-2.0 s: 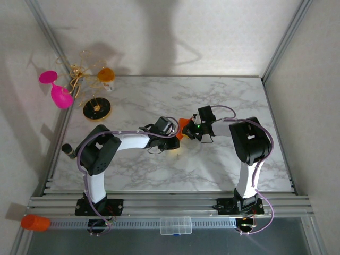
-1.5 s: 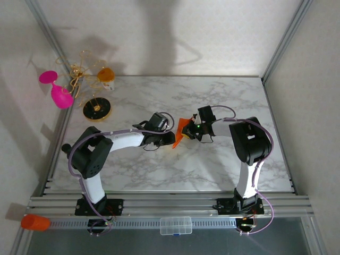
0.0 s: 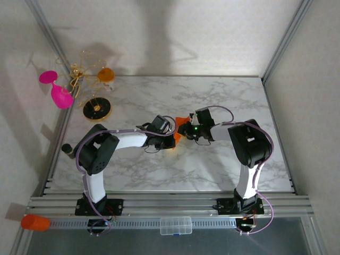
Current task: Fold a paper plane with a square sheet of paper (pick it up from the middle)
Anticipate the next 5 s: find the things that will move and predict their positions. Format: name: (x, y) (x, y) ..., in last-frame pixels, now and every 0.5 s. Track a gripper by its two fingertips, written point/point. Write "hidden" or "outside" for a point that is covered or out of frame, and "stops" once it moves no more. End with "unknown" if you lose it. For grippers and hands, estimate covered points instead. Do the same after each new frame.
robot's left gripper: (173, 145)/(174, 145) (171, 141)/(174, 141) (179, 141)/(180, 140) (177, 146)/(178, 145) (176, 142)/(177, 142) (176, 141)/(176, 140) (175, 141)/(175, 141) stops
robot's right gripper: (177, 132)/(180, 134) (178, 134)/(180, 135) (178, 134)/(180, 135) (178, 134)/(180, 135) (178, 134)/(180, 135) (178, 134)/(180, 135) (178, 134)/(179, 134) (178, 133)/(178, 133) (180, 129)/(180, 129) (192, 118)/(192, 118) (195, 117)/(196, 118)

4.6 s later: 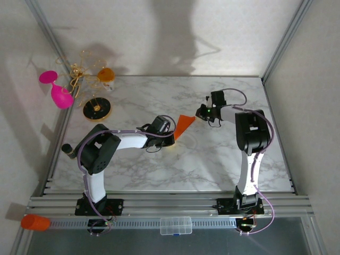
orange folded paper: (182, 126) (182, 127) (182, 128) (182, 129) (182, 130) (182, 131) (181, 131) (173, 129) (158, 127) (161, 134) (165, 135)
robot's left gripper: (173, 142)/(173, 142) (173, 142)/(173, 142) (173, 143)/(173, 143) (164, 134)/(168, 133) (135, 127)/(149, 121) (128, 130)/(143, 123) (127, 130)/(143, 123) (120, 127)/(135, 118) (125, 132)/(136, 123) (146, 138)/(151, 134) (153, 138)/(156, 135)
robot's right gripper: (196, 115)/(197, 115) (192, 118)/(193, 118) (180, 131)/(180, 132) (180, 130)/(182, 130) (178, 123)/(187, 126) (179, 125)/(188, 129) (183, 127)/(187, 129) (182, 122)/(182, 122) (162, 125)/(163, 125) (167, 131)/(167, 131) (171, 133)/(171, 133)

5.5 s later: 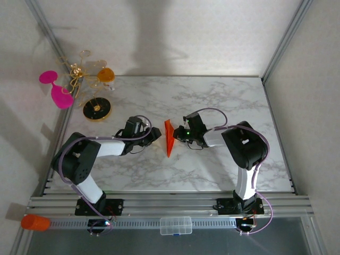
robot's left gripper: (158, 137)/(161, 134) (164, 132)/(168, 130) (164, 133)/(167, 132) (162, 134)/(163, 134) (157, 134)/(157, 134) (155, 135)/(155, 135) (156, 136)/(156, 136) (155, 136)/(155, 136) (157, 135)/(157, 135) (153, 136)/(153, 136) (151, 130)/(155, 128)

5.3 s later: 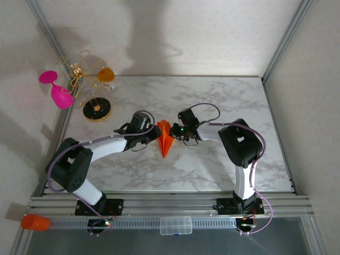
orange folded paper: (165, 137) (165, 137) (166, 137) (166, 137) (165, 137) (164, 137) (164, 137) (165, 137) (165, 137) (163, 135) (163, 111)
robot's left gripper: (157, 134)/(160, 132) (159, 139)/(162, 137) (162, 143)/(166, 141) (164, 145)/(169, 143) (163, 144)/(170, 143) (162, 143)/(167, 142) (161, 141)/(165, 140) (162, 142)/(166, 142) (162, 142)/(165, 142) (162, 140)/(162, 140) (162, 115)/(162, 115)
robot's right gripper: (170, 135)/(171, 135) (170, 135)/(171, 135) (170, 135)/(171, 135) (170, 135)/(171, 135) (170, 135)/(171, 135) (170, 135)/(171, 135) (170, 135)/(171, 135) (170, 135)/(171, 135) (170, 135)/(171, 135) (170, 130)/(174, 132) (186, 116)/(195, 121)

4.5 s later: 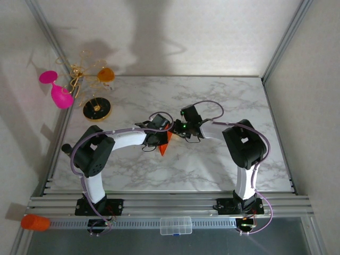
orange folded paper: (163, 135) (163, 111) stops
robot's left gripper: (162, 140)/(162, 140) (162, 116)/(162, 115) (163, 115)/(164, 115) (162, 115)/(166, 114) (161, 115)/(167, 114) (161, 114)/(167, 114) (160, 103)/(168, 103) (128, 94)/(144, 88) (81, 132)/(98, 120) (82, 134)/(99, 124) (90, 127)/(107, 121)
robot's right gripper: (170, 130)/(174, 132) (186, 116)/(195, 120) (189, 116)/(202, 121) (189, 117)/(203, 122) (189, 117)/(202, 122) (189, 117)/(202, 122) (188, 117)/(201, 122) (198, 102)/(216, 107) (232, 115)/(251, 123) (230, 118)/(249, 123) (229, 122)/(247, 124)

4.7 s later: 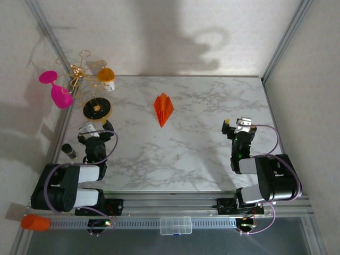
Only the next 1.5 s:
robot's left gripper: (86, 129)/(103, 121) (90, 127)/(108, 121) (92, 124)/(110, 118) (92, 124)/(110, 119)

